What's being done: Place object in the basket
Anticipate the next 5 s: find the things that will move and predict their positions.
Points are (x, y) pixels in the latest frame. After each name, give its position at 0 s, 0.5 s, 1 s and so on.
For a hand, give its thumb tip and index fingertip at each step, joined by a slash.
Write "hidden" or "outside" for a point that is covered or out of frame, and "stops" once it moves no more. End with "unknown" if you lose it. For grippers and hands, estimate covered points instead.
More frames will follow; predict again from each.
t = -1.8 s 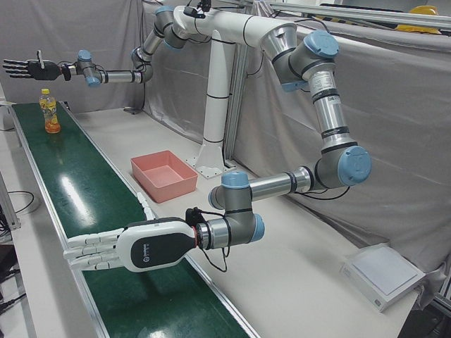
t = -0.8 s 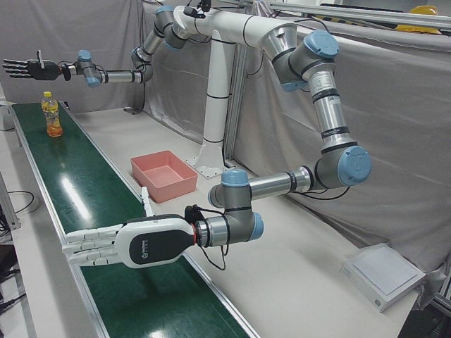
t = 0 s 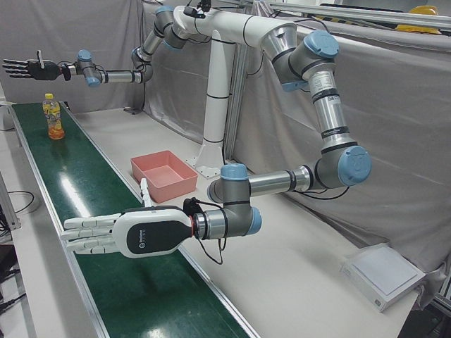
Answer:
orange drink bottle with yellow cap: (54, 118) (54, 119) (55, 120) (56, 122) (57, 123) (58, 125) (60, 127) (61, 129) (62, 131) (63, 132) (64, 134)
right robot hand: (144, 180)/(65, 224) (144, 176)/(64, 219) (143, 173)/(64, 214) (143, 170)/(63, 209) (143, 170)/(63, 209) (142, 168)/(62, 207) (142, 166)/(61, 205) (141, 165)/(61, 205) (141, 165)/(61, 206) (141, 166)/(62, 209) (143, 168)/(65, 212)

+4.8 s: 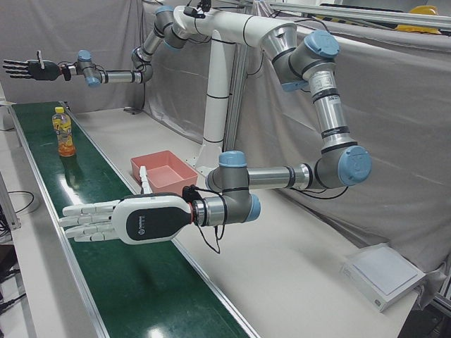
orange drink bottle with yellow cap: (63, 133) (65, 135) (66, 137) (67, 139) (69, 141) (70, 143) (71, 145) (73, 147) (74, 149) (76, 151) (77, 154)
right robot hand: (142, 167)/(63, 211) (145, 169)/(67, 214) (148, 171)/(71, 217) (149, 170)/(71, 215) (149, 169)/(71, 214) (150, 169)/(72, 215) (151, 170)/(72, 215) (146, 164)/(67, 205) (141, 158)/(61, 194) (133, 155)/(55, 187) (125, 152)/(49, 180)

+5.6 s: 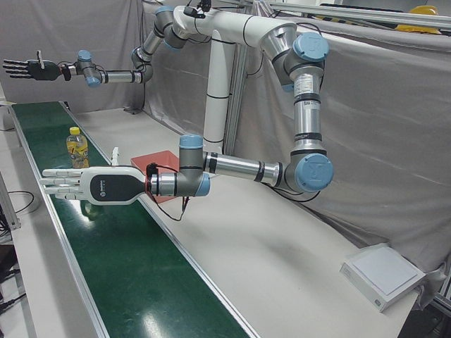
orange drink bottle with yellow cap: (79, 156) (81, 159) (83, 162) (84, 165) (88, 166) (92, 167) (100, 161) (113, 147) (131, 138) (150, 135) (150, 147)
right robot hand: (116, 148)/(43, 173) (115, 151)/(49, 176) (113, 150)/(51, 175) (109, 143)/(46, 167) (102, 144)/(55, 161) (96, 145)/(64, 154) (98, 140)/(75, 145) (110, 128)/(90, 133) (129, 121)/(111, 126) (149, 118)/(132, 123) (157, 116)/(127, 125)

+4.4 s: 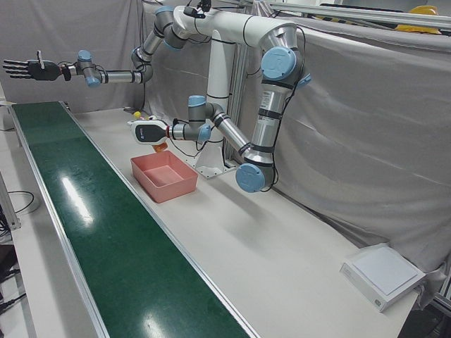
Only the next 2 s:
orange drink bottle with yellow cap: (150, 134) (150, 146) (150, 157) (157, 173) (161, 181)
right robot hand: (148, 118)/(133, 123) (156, 116)/(128, 125) (164, 114)/(123, 127) (165, 112)/(122, 125) (165, 111)/(121, 124)

